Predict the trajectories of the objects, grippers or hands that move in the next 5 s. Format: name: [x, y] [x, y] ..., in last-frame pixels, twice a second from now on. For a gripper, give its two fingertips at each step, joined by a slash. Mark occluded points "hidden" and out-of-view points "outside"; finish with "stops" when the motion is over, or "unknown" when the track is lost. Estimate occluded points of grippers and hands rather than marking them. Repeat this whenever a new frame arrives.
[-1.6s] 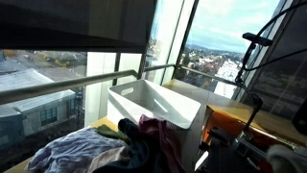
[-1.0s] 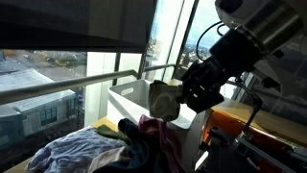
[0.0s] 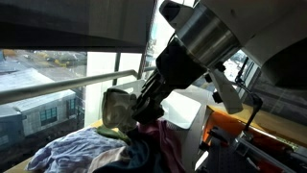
lavender patterned garment: [74, 151] [74, 151] [74, 151] [74, 151] [74, 151] [74, 151] [74, 151] [73, 151] [72, 149] [70, 147] [65, 140]
peach cloth: [109, 161] [109, 161] [109, 161] [109, 161] [109, 161] [109, 161] [109, 161] [111, 161] [112, 152] [111, 145] [95, 145]
dark teal garment: [137, 152] [138, 151] [139, 151] [139, 151] [139, 151] [139, 151] [139, 151] [138, 153] [133, 153] [130, 151] [121, 151]
pink cloth: [162, 141] [163, 141] [164, 140] [167, 140] [167, 140] [165, 141] [165, 141] [165, 141] [165, 140] [166, 140] [168, 142]
gripper: [133, 109]/[132, 112] [130, 111]/[123, 127] [174, 109]/[170, 125] [180, 108]/[177, 125] [179, 108]/[176, 125] [152, 95]/[146, 117] [117, 109]/[103, 138] [115, 141]/[103, 169] [117, 150]/[111, 166] [114, 148]/[113, 152] [102, 136]/[102, 136]

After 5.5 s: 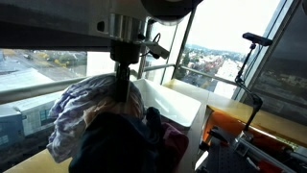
lavender patterned garment: [82, 113] [109, 68] [135, 30] [148, 42] [150, 63] [143, 89] [143, 98] [142, 101] hidden hidden hidden
peach cloth: [111, 117] [131, 87] [150, 61] [163, 69] [165, 83] [159, 101] [155, 104] [153, 106] [153, 106] hidden hidden
dark teal garment: [118, 146] [127, 149] [134, 152] [134, 152] [134, 152] [134, 152] [134, 152] [134, 152] [134, 152] [133, 155] [131, 156]
gripper: [121, 101]/[121, 101] [139, 50]/[139, 50] [165, 7]/[165, 7] [176, 18]/[176, 18] [164, 62]/[164, 62] [158, 88]/[157, 88] [151, 65]/[150, 70] [142, 73]/[144, 87] [136, 116]/[140, 141] [128, 148]/outside [126, 157]/outside

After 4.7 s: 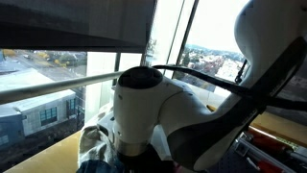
dark teal garment: [132, 156] [131, 156] [139, 152] [146, 117] [153, 89] [157, 97] [161, 103] [162, 106] stops
pink cloth: [170, 149] [170, 149] [172, 149] [170, 149] [167, 148] [168, 148] [168, 148] [168, 148] [168, 148] [164, 153] [152, 161]
gripper: [127, 155]/outside [126, 157]/[129, 171] [148, 135]/[150, 137] [162, 102]/[164, 104] [169, 47]/[171, 48] [167, 61]/[168, 62] [163, 75]/[167, 79] [158, 76]/[167, 84] [157, 98]/[170, 111] [161, 98]/[177, 113] [168, 110]/[189, 128]

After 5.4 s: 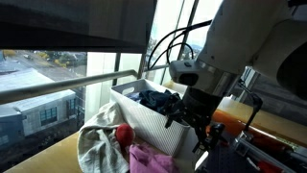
pink cloth: [152, 161] [152, 161] [152, 163] [149, 163] [147, 159] [149, 132] [148, 96] [150, 98] stops
gripper: [168, 127]/[193, 149] [150, 142]/[172, 163] [134, 160]/outside [131, 166]/outside [135, 160]/[138, 164] [140, 117]/[143, 119] [145, 76]/[146, 77] [144, 88]/[145, 90] [140, 90]/[142, 95] [135, 69]/[139, 77] [125, 88]/[131, 101]

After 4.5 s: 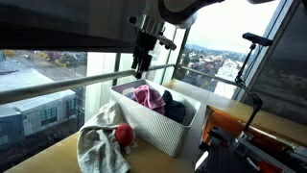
white towel: [102, 141] [102, 141] [102, 143] [102, 146] [102, 149] [105, 147] [110, 144] [123, 115] [140, 77] [152, 68] [152, 88]
gripper: [134, 69]/[138, 78] [124, 89]/[131, 103] [116, 109]/[127, 127] [80, 134]/[94, 160] [85, 135]/[95, 156] [99, 138]/[105, 150] [105, 130]/[106, 132] [122, 94]/[123, 95] [143, 47]/[144, 48] [160, 36]/[161, 36] [155, 66]/[159, 68]

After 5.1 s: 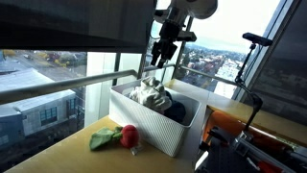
red plush radish with green leaves: [117, 137] [117, 137] [117, 137] [117, 137] [117, 137] [117, 137] [116, 136] [114, 134] [118, 126] [131, 96] [140, 85]
gripper: [153, 66]/[159, 68] [144, 72]/[159, 79] [141, 107]/[163, 121] [133, 125]/[155, 141] [113, 134]/[132, 152] [107, 128]/[121, 146] [112, 126]/[124, 141] [116, 130]/[121, 136] [119, 127]/[120, 128] [133, 90]/[134, 91] [145, 90]/[146, 91]

